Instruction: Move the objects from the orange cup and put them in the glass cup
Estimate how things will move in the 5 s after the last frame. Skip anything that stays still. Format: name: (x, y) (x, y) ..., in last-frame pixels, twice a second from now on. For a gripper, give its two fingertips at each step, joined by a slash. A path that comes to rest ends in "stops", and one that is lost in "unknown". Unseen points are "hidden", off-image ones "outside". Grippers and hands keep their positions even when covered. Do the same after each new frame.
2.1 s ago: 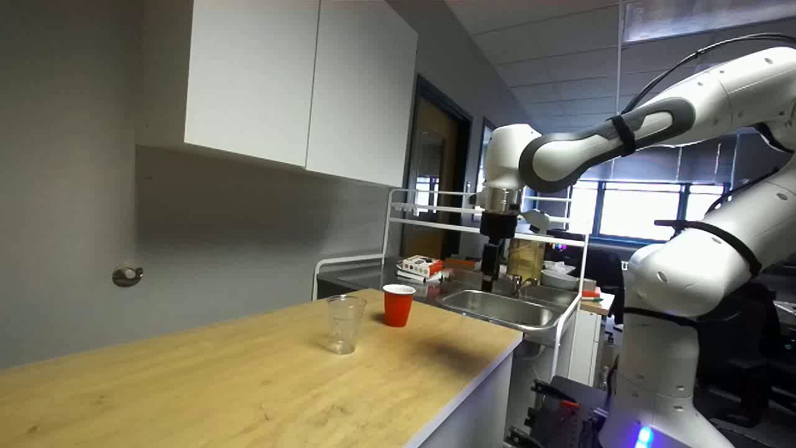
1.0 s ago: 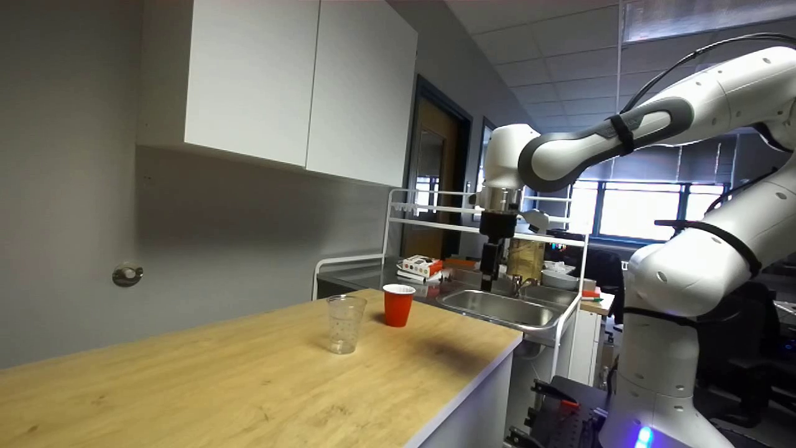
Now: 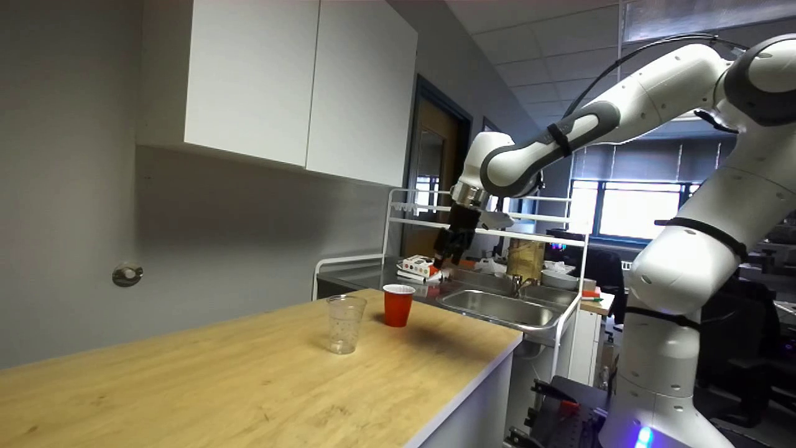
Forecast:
orange plastic cup: (398, 305) (398, 305) (398, 305) (398, 305) (398, 305) (399, 305) (401, 305) (399, 303) (395, 297) (386, 282) (378, 269)
gripper: (454, 263)/(438, 267) (437, 255)/(419, 257) (428, 262)/(409, 264) (424, 271)/(405, 272) (421, 286)/(402, 287) (419, 304)/(406, 305) (412, 304)/(410, 304) (409, 300)/(408, 300) (410, 287)/(409, 287) (405, 266)/(404, 267) (393, 258)/(392, 259)

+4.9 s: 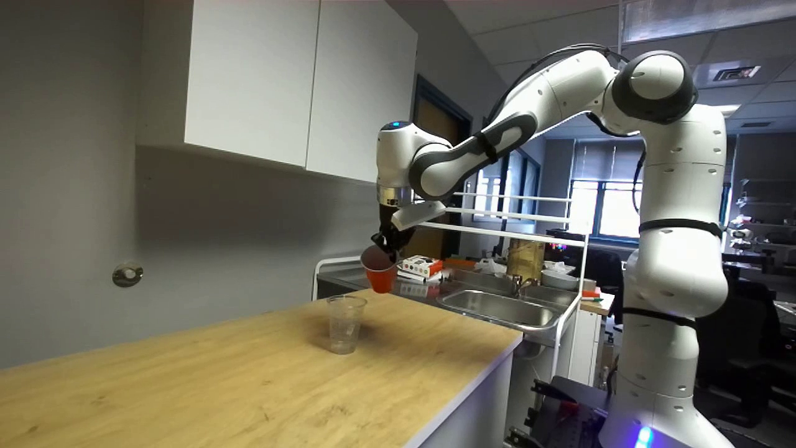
orange plastic cup: (379, 269) (370, 268) (363, 264) (358, 261) (354, 263) hidden hidden hidden hidden hidden hidden
small dark pieces: hidden hidden (359, 266) (355, 263) (352, 273) hidden (343, 345) stops
gripper: (395, 258)/(393, 259) (384, 256)/(383, 257) (378, 252)/(377, 253) (374, 251)/(373, 252) (371, 251)/(369, 252) (369, 247)/(367, 249) (376, 242)/(374, 243) (381, 238)/(379, 239) (381, 233)/(380, 234) (380, 229)/(378, 230) (379, 227)/(377, 228)

